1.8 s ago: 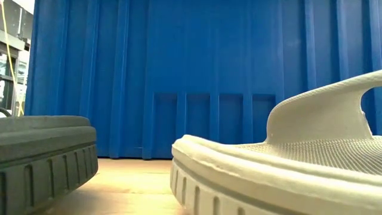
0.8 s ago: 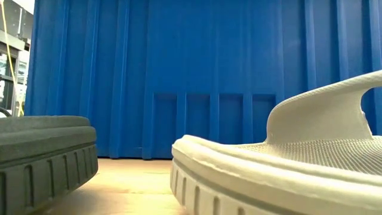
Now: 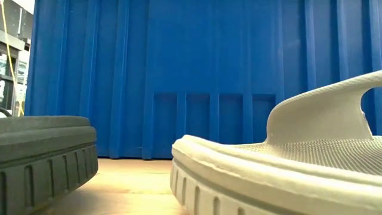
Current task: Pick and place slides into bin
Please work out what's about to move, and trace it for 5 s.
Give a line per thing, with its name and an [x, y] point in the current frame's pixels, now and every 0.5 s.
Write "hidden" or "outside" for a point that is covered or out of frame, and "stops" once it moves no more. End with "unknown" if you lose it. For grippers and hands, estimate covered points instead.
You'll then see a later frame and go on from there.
beige slide sandal: [294, 159] [294, 159] [294, 159] [294, 159] [247, 149] [224, 143] [226, 145] [252, 151] [278, 158] [298, 164] hidden
dark green slide sandal: [43, 161] [43, 161] [43, 161] [43, 161] [43, 161] [31, 153] stops

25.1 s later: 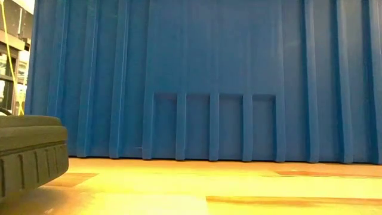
dark green slide sandal: [31, 153] [31, 153] [31, 153] [31, 153] [31, 153] [31, 153] [31, 153] [31, 153] [32, 154] [52, 133] [76, 106]

